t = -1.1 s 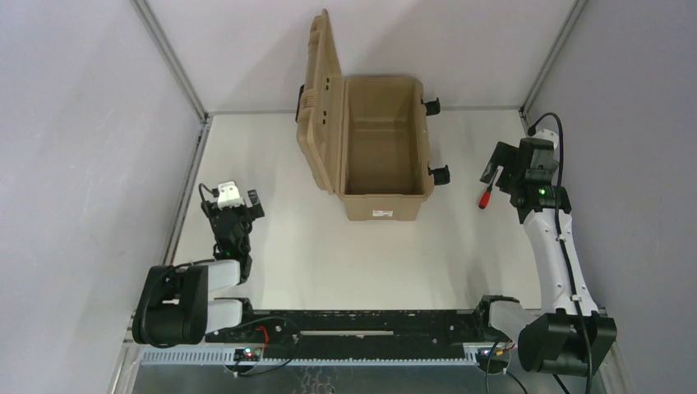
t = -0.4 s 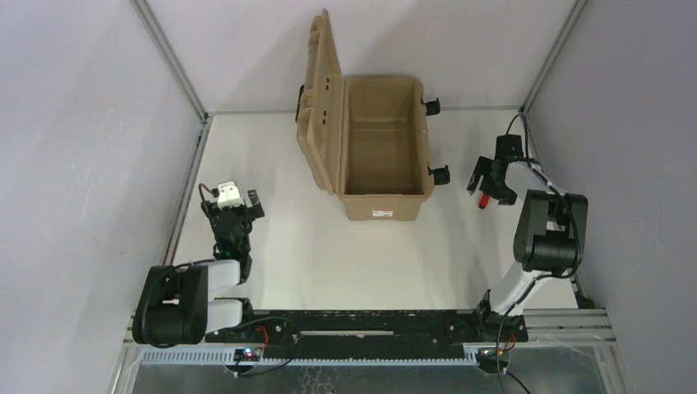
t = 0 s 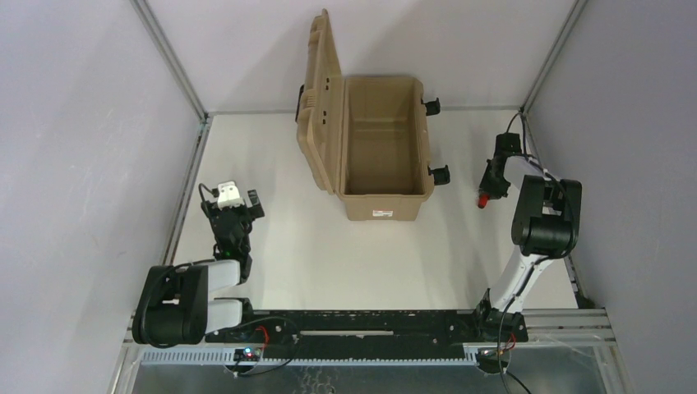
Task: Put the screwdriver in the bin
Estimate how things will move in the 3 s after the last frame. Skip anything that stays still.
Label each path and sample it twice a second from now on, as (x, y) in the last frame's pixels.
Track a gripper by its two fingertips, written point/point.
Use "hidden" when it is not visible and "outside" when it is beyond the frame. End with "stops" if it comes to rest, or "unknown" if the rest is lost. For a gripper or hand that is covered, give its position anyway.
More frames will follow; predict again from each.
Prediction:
red-handled screwdriver: (488, 190) (492, 148) (406, 123) (381, 152) (377, 167) stops
right gripper: (484, 190)/(491, 193) (487, 150)/(495, 152) (402, 126)/(411, 126) (377, 154)/(386, 153) (361, 151)/(397, 149) (429, 124)/(462, 129) (492, 116)/(523, 127)

